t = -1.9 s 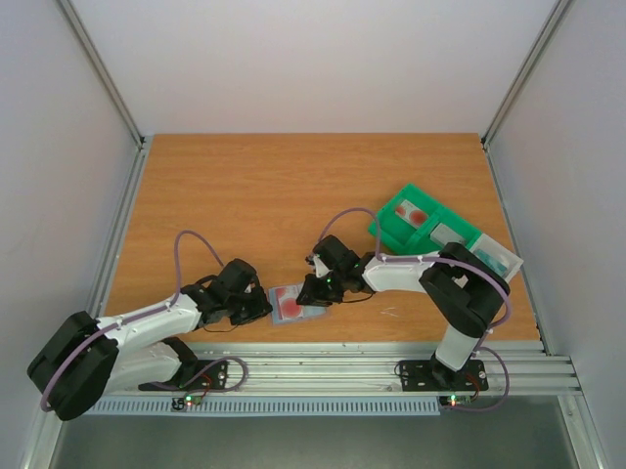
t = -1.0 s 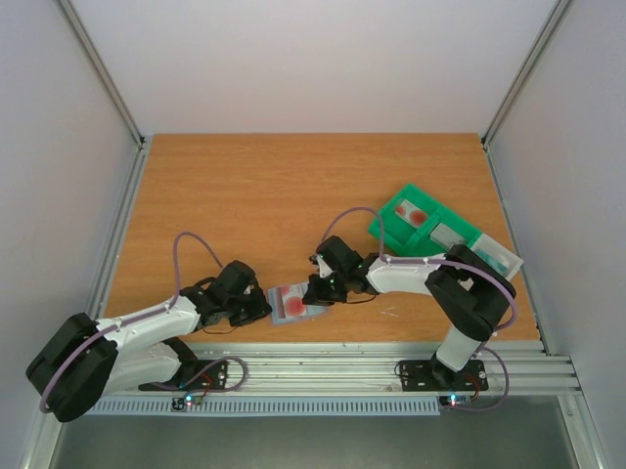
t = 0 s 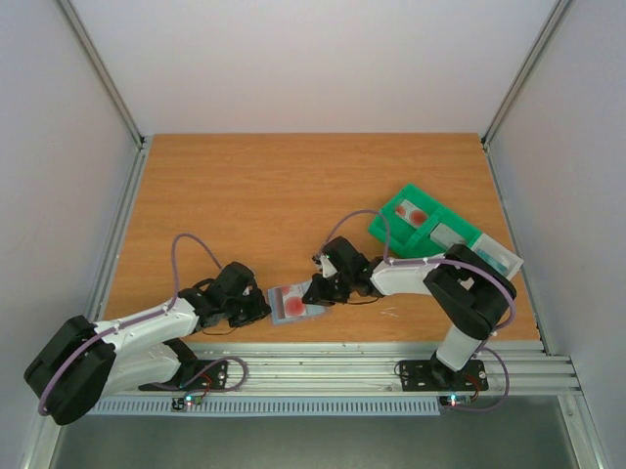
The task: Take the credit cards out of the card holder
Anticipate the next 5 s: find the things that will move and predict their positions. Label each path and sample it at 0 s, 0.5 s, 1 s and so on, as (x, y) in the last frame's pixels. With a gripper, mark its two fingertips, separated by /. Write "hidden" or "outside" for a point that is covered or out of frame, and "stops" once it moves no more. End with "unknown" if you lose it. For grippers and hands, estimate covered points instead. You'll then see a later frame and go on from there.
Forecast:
white card with red circles: (293, 301) (304, 297) (310, 295) (310, 293) (310, 297) (309, 301) (304, 289) (285, 268) (281, 251) stops
robot's left gripper: (268, 310)/(270, 309) (269, 310)/(271, 309) (264, 308)/(280, 301) (275, 290)/(293, 287) (285, 292)/(296, 293) (294, 290)/(294, 290) (288, 281)/(288, 281) (268, 266)/(268, 266) (263, 252)/(263, 252) stops
robot's right gripper: (303, 301)/(303, 301) (313, 294)/(313, 294) (319, 291)/(319, 291) (319, 291)/(319, 291) (320, 298)/(320, 298) (320, 299)/(320, 299) (318, 288)/(321, 282) (317, 268)/(323, 265) (303, 265)/(308, 265) (297, 262)/(301, 262) (296, 260)/(296, 260)

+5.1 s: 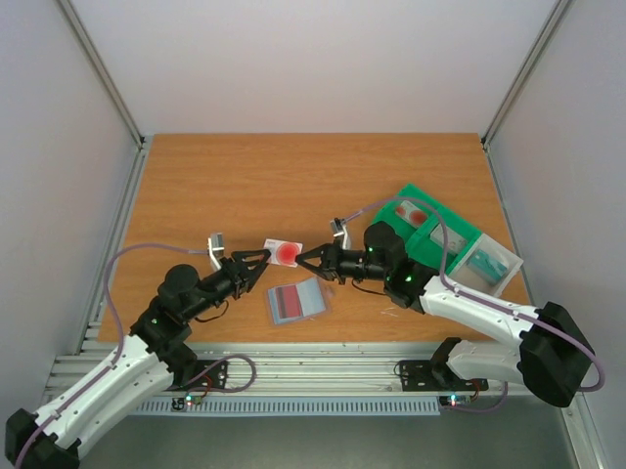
white card with red circles: (283, 253) (301, 255) (344, 235) (386, 221) (410, 216) (415, 215) (417, 214) (416, 212) stops
robot's left gripper: (266, 260)/(269, 252) (255, 274)/(270, 260) (245, 279)/(268, 271) (247, 284)/(275, 278) (250, 283)/(277, 277) (244, 279)/(274, 276) (244, 277)/(274, 274) (244, 277)/(274, 274) (243, 277)/(273, 274) (242, 277)/(272, 275) (241, 282)/(272, 278)
robot's right gripper: (296, 261)/(296, 261) (315, 262)/(315, 262) (353, 242)/(353, 242) (398, 229)/(398, 229) (414, 215)/(414, 215) (415, 214)/(415, 214) (417, 210)/(417, 210) (415, 205)/(415, 205) (415, 206)/(415, 206) (416, 209)/(419, 210) (417, 208)/(422, 210)

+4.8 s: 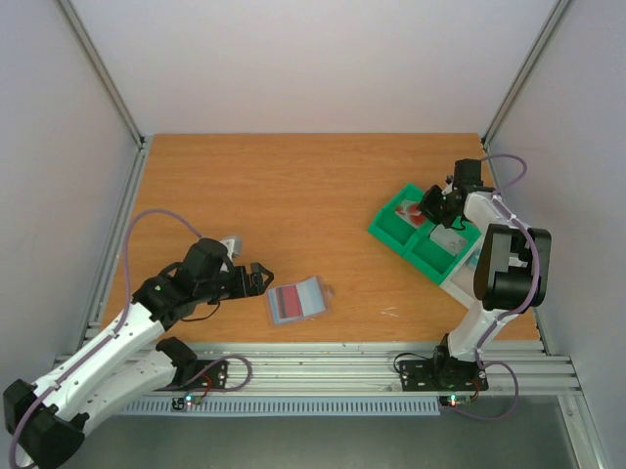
robot's left gripper: (242, 280)/(272, 277) (240, 288)/(271, 282) (250, 297)/(276, 291) (264, 304)/(280, 297) (270, 304)/(284, 296) (274, 302)/(286, 294) (275, 301)/(289, 293) (278, 297)/(292, 289) (282, 299)/(292, 293) (284, 295)/(290, 292) (287, 294)/(294, 290)
robot's right gripper: (417, 208)/(421, 209) (418, 207)/(425, 210) (401, 207)/(409, 210) (352, 242)/(359, 242) (318, 275)/(324, 274) (302, 299)/(306, 298) (301, 301)/(303, 301) (301, 301)/(301, 301) (300, 302)/(300, 302) (295, 303)/(295, 303) (294, 303)/(295, 303)

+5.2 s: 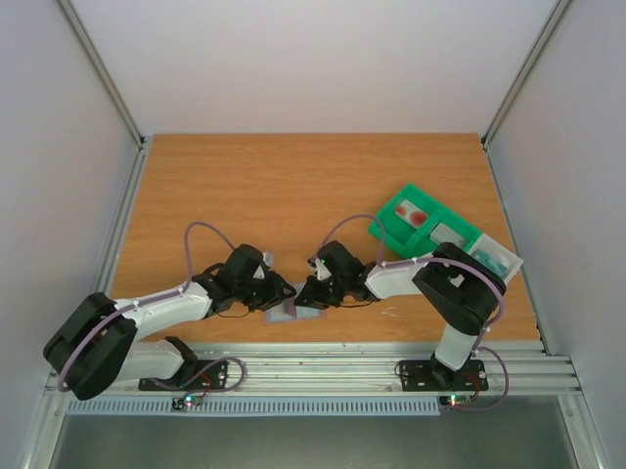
card holder: (293, 301) (298, 301) (306, 299) stops
white card with red circles: (290, 300) (294, 300) (303, 298) (307, 297) (307, 297) (318, 297) stops
robot's left gripper: (288, 296)/(296, 292) (295, 296)/(303, 291) (300, 292)/(309, 287) (307, 286)/(315, 281) (310, 285)/(318, 280) (312, 284)/(320, 279) (306, 288)/(313, 284) (306, 291)/(314, 286) (309, 290)/(311, 289) stops
robot's right gripper: (295, 304)/(297, 304) (302, 303)/(303, 303) (317, 295)/(320, 294) (326, 291)/(331, 289) (330, 290)/(335, 288) (332, 289)/(337, 287) (325, 292)/(328, 291) (326, 301)/(329, 300) stops

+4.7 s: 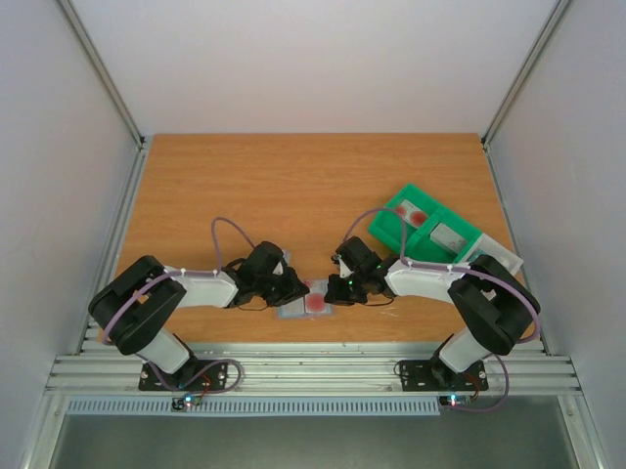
white card with red circles: (314, 297) (314, 297) (313, 297) (309, 297) (300, 298) (290, 293) (292, 281) (295, 271) (297, 267) (302, 283) (307, 299)
robot's left gripper: (307, 291)/(309, 290) (307, 292)/(308, 292) (308, 290)/(308, 290) (303, 291)/(303, 291) (294, 291)/(294, 291) (281, 285)/(281, 285) (278, 271)/(278, 271) (284, 266)/(284, 266) (287, 263)/(287, 263) (288, 268)/(292, 261) (297, 280)/(300, 277)
robot's right gripper: (325, 300)/(325, 300) (324, 301)/(324, 301) (324, 300)/(324, 300) (324, 300)/(324, 300) (324, 300)/(324, 300) (322, 296)/(325, 295) (309, 283)/(317, 281) (305, 279)/(314, 279) (306, 278)/(307, 278) (313, 291)/(313, 291) (324, 305)/(324, 305)

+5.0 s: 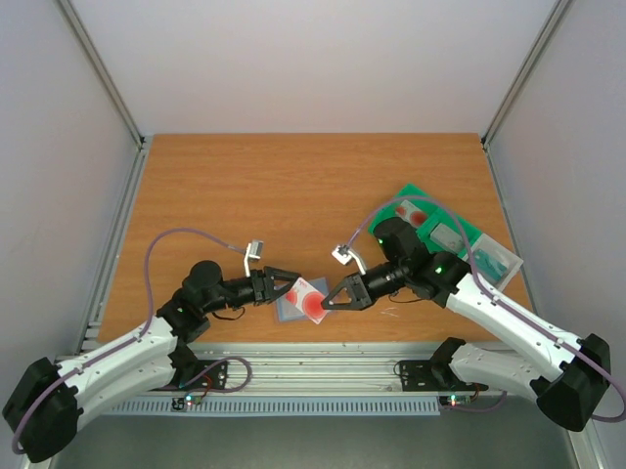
white card with red circles: (307, 300) (309, 308) (307, 308) (307, 307) (305, 303) (301, 286) (298, 276) (296, 271) (299, 273) (313, 264) (352, 237)
robot's left gripper: (297, 280)/(301, 277) (297, 281)/(299, 280) (300, 286)/(303, 285) (296, 281)/(298, 280) (298, 282)/(298, 282) (290, 264)/(290, 264) (284, 255)/(284, 255) (282, 253)/(282, 253) (278, 258)/(283, 253) (263, 271)/(280, 262) (254, 287)/(279, 280)
robot's right gripper: (324, 306)/(324, 306) (326, 313)/(326, 313) (324, 312)/(324, 312) (322, 312)/(322, 312) (318, 306)/(319, 303) (315, 290)/(318, 289) (313, 277)/(314, 277) (312, 278)/(313, 278) (313, 277)/(313, 277) (326, 268)/(326, 268) (367, 238)/(367, 238)

